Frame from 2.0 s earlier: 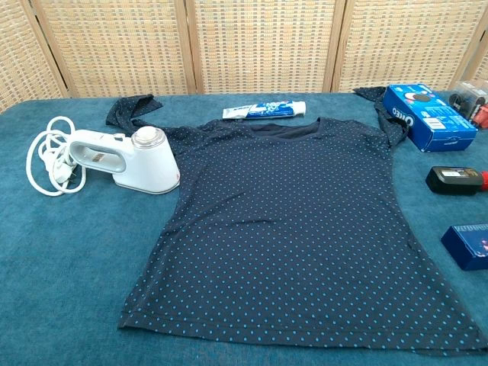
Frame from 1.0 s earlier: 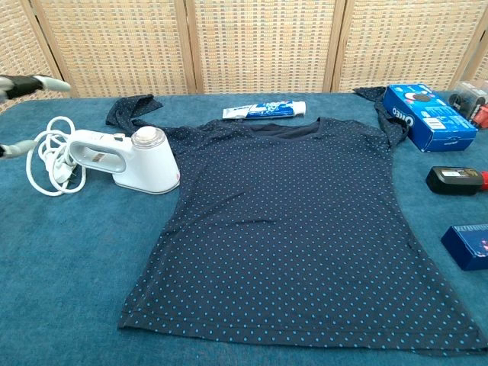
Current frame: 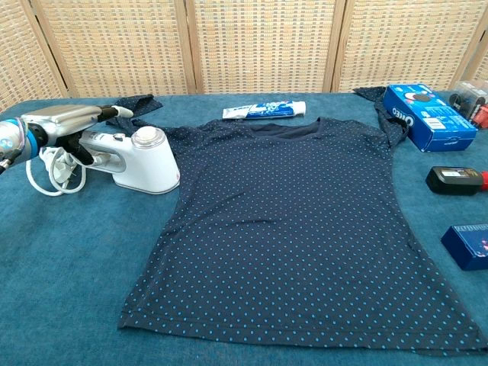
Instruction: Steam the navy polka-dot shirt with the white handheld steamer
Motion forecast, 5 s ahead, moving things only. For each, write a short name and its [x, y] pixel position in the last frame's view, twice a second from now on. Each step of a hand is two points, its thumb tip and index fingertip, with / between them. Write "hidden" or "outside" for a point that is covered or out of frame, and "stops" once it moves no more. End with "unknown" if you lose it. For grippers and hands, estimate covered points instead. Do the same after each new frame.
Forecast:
white handheld steamer: [127, 159] [127, 159] [116, 152] [113, 106] [163, 107] [189, 129] [204, 148] [221, 162] [244, 185] [261, 219] [271, 255]
five-fingered robot hand: [109, 159]/[133, 114] [118, 162]/[139, 129] [108, 151]/[117, 127] [103, 107]/[108, 80] [156, 109]/[161, 81] [185, 130]/[189, 104] [198, 148]/[204, 125] [212, 161]/[221, 138] [232, 182]/[248, 158] [245, 212]/[270, 189] [249, 245]/[278, 224]

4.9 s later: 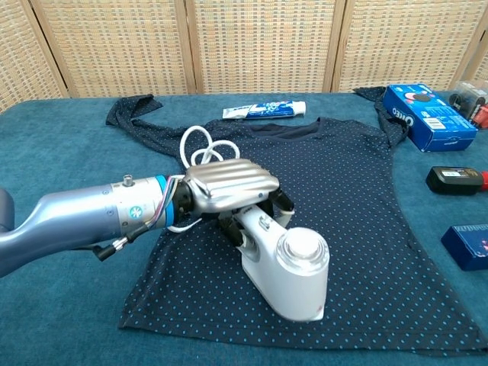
white handheld steamer: [272, 257] [260, 239] [213, 197] [193, 179] [220, 202] [252, 237] [252, 239] [223, 215] [223, 227] [223, 257] [192, 239]
five-fingered robot hand: [251, 247]/[280, 226] [239, 230]/[267, 210] [197, 192]/[219, 171] [179, 176]/[197, 154] [203, 198]/[225, 175] [233, 229]/[260, 208] [232, 230]/[259, 208] [202, 209]/[226, 186] [199, 223]/[226, 202] [197, 251]/[228, 229] [170, 232]/[198, 210]

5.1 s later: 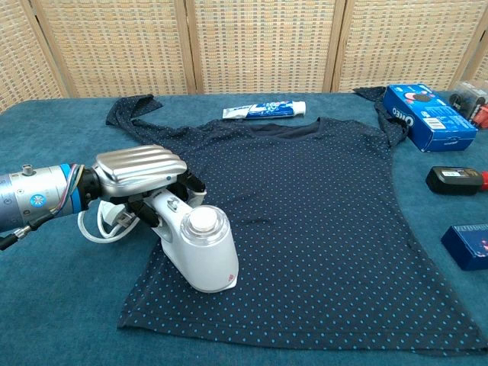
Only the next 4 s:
white handheld steamer: [187, 236] [190, 249] [174, 275] [138, 249] [109, 192] [98, 149] [106, 140] [113, 154] [113, 154]
five-fingered robot hand: [166, 229]/[193, 207] [167, 245]/[197, 221] [146, 267]/[180, 245] [112, 242]/[145, 219] [89, 188]/[116, 161] [84, 148]/[99, 123] [97, 143]/[103, 120] [101, 168]/[127, 107] [56, 153]/[85, 76]

